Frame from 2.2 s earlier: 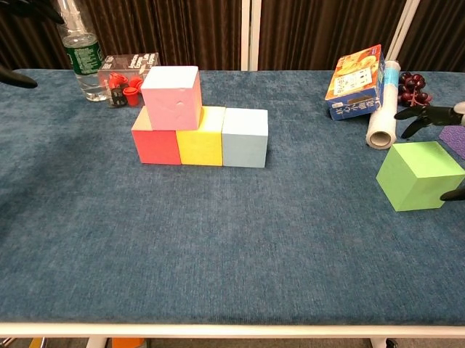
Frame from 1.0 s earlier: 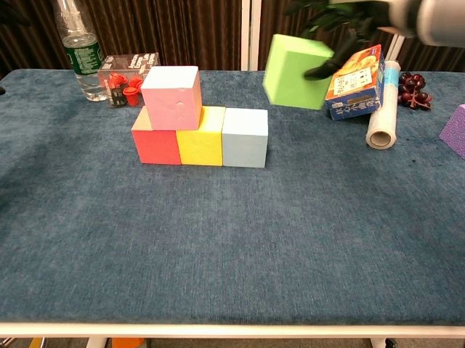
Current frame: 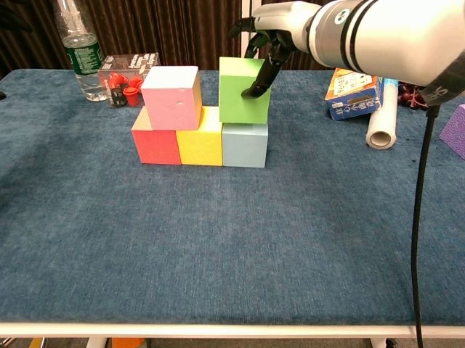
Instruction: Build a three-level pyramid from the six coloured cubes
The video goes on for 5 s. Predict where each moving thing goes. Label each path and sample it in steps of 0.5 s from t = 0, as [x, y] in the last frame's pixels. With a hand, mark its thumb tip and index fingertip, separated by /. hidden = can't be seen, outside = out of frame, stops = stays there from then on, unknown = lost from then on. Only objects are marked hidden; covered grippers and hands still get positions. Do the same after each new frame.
green cube: [245, 90] [236, 95] [232, 97] [230, 98] [230, 97] [232, 97] [233, 98] [232, 97] [230, 98] stops
left hand: [4, 96]/[31, 30] [1, 98]/[28, 32] [0, 98]/[25, 33] [0, 98]/[23, 33] [0, 98]/[22, 33] [0, 98]/[20, 32] [0, 98]/[20, 33] [0, 98]/[19, 32] [0, 98]/[17, 31] [0, 100]/[18, 34] [0, 101]/[19, 36]
right hand: [243, 95]/[230, 36] [234, 100]/[222, 40] [231, 102]/[220, 42] [229, 104]/[219, 44] [228, 104]/[218, 45] [231, 107]/[221, 47] [237, 108]/[228, 46] [238, 106]/[231, 43] [236, 107]/[230, 44] stops

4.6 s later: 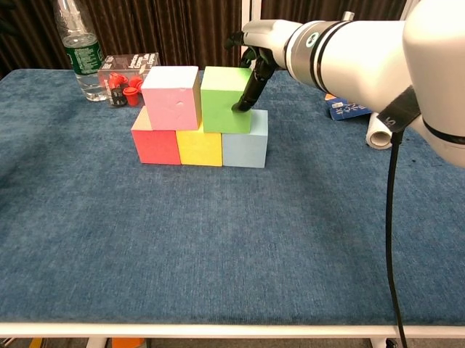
purple cube: hidden hidden hidden hidden hidden [464, 133] [464, 133] [464, 133] [464, 133] [464, 133] [456, 127]
left hand: [0, 100]/[19, 35] [0, 101]/[20, 36] [0, 101]/[19, 37] [0, 102]/[18, 38] [0, 102]/[17, 38] [0, 102]/[16, 35] [5, 106]/[32, 41] [20, 115]/[47, 50] [25, 113]/[50, 49] [26, 111]/[50, 47] [23, 109]/[46, 45]
right hand: [233, 109]/[226, 48] [234, 107]/[227, 46] [231, 108]/[224, 47] [230, 111]/[223, 49] [236, 110]/[226, 47] [282, 91]/[268, 26] [414, 74]/[399, 27] [464, 106]/[452, 52] [464, 139]/[460, 75] [464, 144]/[461, 81] [460, 137]/[444, 76]

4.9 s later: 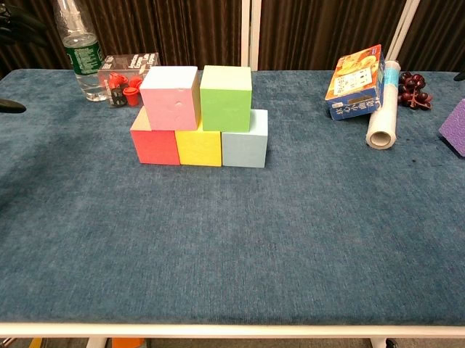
purple cube: [464, 129] [427, 119] [349, 117] [306, 107] [300, 113] stops
left hand: [25, 109]/[47, 45] [17, 111]/[40, 47] [10, 114]/[35, 50] [15, 127]/[42, 49] [34, 159]/[76, 91] [57, 176]/[101, 120] [73, 180]/[114, 136] [85, 183]/[124, 139] [97, 182]/[133, 137] [98, 183]/[134, 138] [81, 172]/[121, 126]
right hand: [464, 139]/[455, 79] [442, 127]/[401, 65] [364, 122]/[325, 63] [315, 109]/[286, 60] [319, 94]/[288, 41] [334, 105]/[304, 75] [322, 122]/[292, 103] [303, 133]/[277, 113] [286, 135]/[263, 110] [291, 139]/[266, 112] [316, 116]/[285, 88]

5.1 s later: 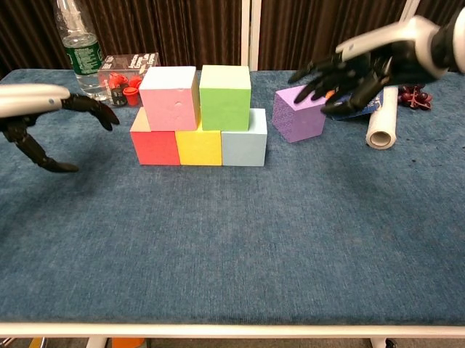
purple cube: [300, 113] [300, 113] [300, 113] [300, 113] [300, 113] [300, 113] [300, 113] [300, 113] [300, 113] [301, 109] [304, 80]
left hand: [77, 169]/[118, 123] [92, 154]/[134, 106] [96, 163]/[138, 117] [106, 164]/[148, 119] [110, 164]/[150, 120] [112, 164]/[151, 120] [99, 159]/[139, 114] [56, 139]/[91, 91] [5, 122]/[30, 79] [0, 123]/[21, 78] [0, 120]/[14, 73]
right hand: [322, 110]/[289, 82] [295, 100]/[264, 72] [289, 110]/[260, 84] [284, 115]/[256, 88] [279, 116]/[252, 87] [278, 116]/[251, 86] [298, 105]/[268, 72] [337, 79]/[302, 31] [340, 99]/[298, 39] [314, 117]/[273, 64] [313, 86]/[277, 36]

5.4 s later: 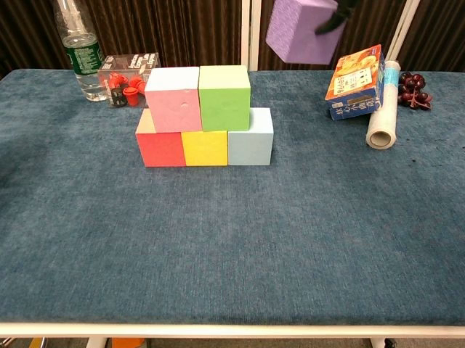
purple cube: [306, 30] [237, 37] [196, 46] [185, 51] [185, 50] [188, 45] [196, 40] [198, 43] [195, 46] [194, 48] [192, 48]
right hand: [317, 32]/[280, 0] [246, 41]/[212, 0] [205, 50]/[172, 0] [205, 58]/[169, 0] [208, 58]/[171, 0] [207, 51]/[172, 0] [212, 48]/[181, 0] [212, 52]/[186, 0] [207, 56]/[184, 0] stops

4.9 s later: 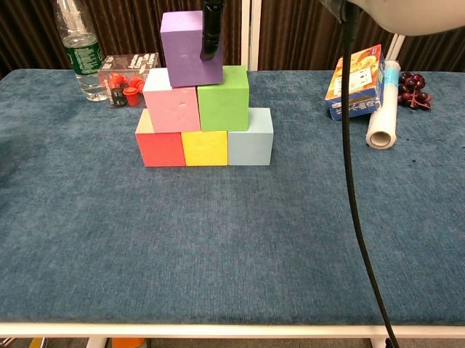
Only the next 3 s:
right hand: [205, 58]/[182, 0] [203, 61]/[181, 0] [201, 61]/[179, 0] [201, 61]/[179, 0] [217, 46]/[196, 0] [296, 4]/[272, 0] outside

